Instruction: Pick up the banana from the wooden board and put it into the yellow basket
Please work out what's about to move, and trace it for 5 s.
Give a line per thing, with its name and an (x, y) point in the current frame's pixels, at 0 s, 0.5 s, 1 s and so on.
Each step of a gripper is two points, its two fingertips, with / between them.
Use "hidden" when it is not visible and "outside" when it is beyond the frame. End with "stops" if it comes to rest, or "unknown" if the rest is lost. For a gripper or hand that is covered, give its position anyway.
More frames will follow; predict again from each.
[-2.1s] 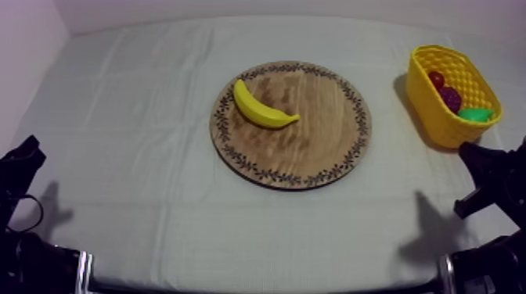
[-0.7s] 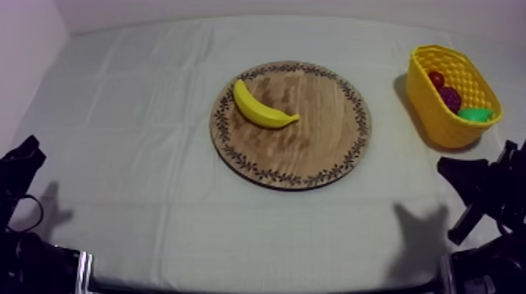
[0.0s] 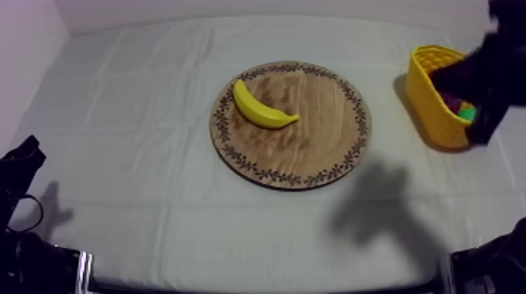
yellow banana: (262, 111) (262, 111) (262, 111) (262, 111) (262, 111) (262, 111) (262, 111) (262, 111) (263, 106) (264, 96) (265, 85)
robot's right gripper: (439, 78)/(439, 78) outside (272, 29)/(274, 26) (256, 38)/(276, 13) (254, 65)/(294, 16) (258, 110)/(293, 63) (242, 125)/(276, 84) (235, 122)/(270, 87) (235, 119)/(267, 89) (248, 114)/(261, 101) (245, 86)/(259, 73)

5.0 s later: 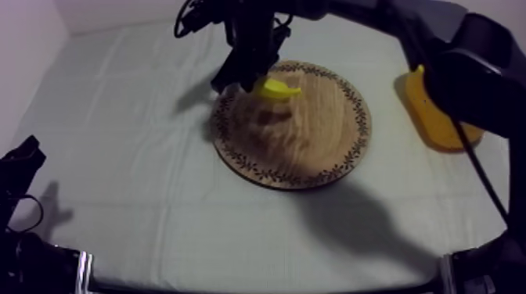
yellow banana: (265, 85) (303, 50) (349, 19) (421, 6) (469, 15) (478, 41) (487, 68) (471, 93) (460, 100) hidden hidden
robot's right gripper: (245, 86)/(259, 73) (265, 32)/(281, 18) (317, 10)/outside outside outside (481, 10)/(496, 7) (478, 48)/(493, 45) (457, 86)/(472, 82) (435, 93)/(470, 82) (439, 79)/(479, 69) (462, 61)/(483, 55)

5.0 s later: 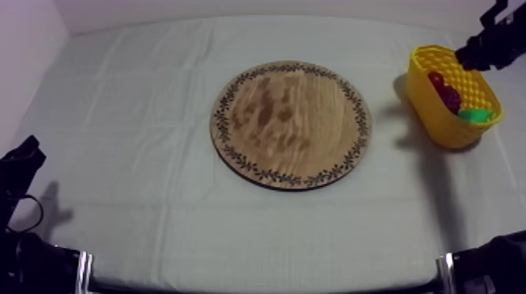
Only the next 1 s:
robot's right gripper: (462, 61)/(483, 55) (474, 95)/(475, 94) (462, 148)/(462, 148)

